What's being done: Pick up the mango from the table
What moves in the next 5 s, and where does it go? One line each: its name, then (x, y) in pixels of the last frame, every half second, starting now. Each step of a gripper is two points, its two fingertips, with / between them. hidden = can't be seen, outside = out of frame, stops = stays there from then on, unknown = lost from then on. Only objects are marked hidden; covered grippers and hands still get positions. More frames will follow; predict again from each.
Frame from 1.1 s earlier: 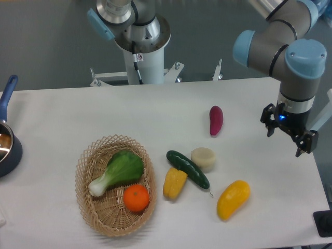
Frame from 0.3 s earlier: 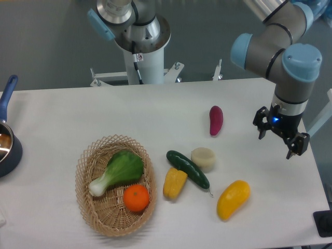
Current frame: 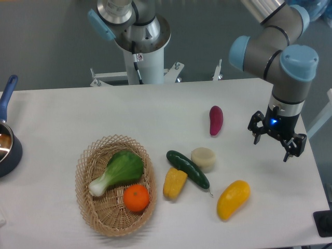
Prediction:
gripper: (285, 158)/(258, 143) (273, 175)/(245, 160) (265, 194)/(235, 181) (266, 201)/(236, 189) (259, 201)/(231, 187) (250, 197)/(224, 182) (253, 197)/(227, 183) (254, 198)/(229, 185) (249, 199)/(227, 186) (245, 197)/(232, 190) (247, 197)/(238, 192)

